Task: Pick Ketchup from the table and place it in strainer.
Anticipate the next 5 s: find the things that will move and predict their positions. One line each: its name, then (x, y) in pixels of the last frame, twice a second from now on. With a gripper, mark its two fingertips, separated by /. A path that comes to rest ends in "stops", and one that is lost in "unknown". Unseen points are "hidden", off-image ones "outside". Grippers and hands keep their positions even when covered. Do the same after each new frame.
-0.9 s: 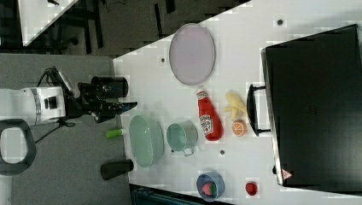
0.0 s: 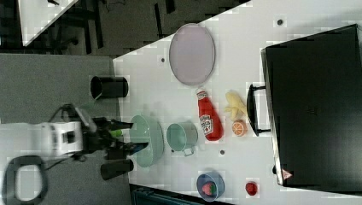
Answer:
red ketchup bottle: (209, 116) (209, 116) (209, 116) (209, 116) (209, 117) (207, 114) (195, 114) (146, 110) (125, 121) (114, 136) (129, 141)
black robot gripper: (133, 125)/(148, 144) (154, 124)/(170, 137) (175, 123)/(191, 129) (195, 122)/(211, 122) (204, 121)/(219, 121) (205, 118)/(217, 118) (196, 119)/(206, 118) (148, 115)/(157, 115) (128, 126)/(136, 126) (117, 141)/(123, 142) (127, 143)/(132, 145)

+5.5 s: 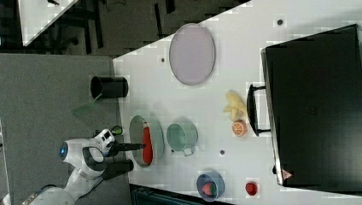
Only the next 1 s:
black robot gripper: (140, 144)/(145, 146) (131, 121)/(140, 129) (121, 97)/(135, 113)

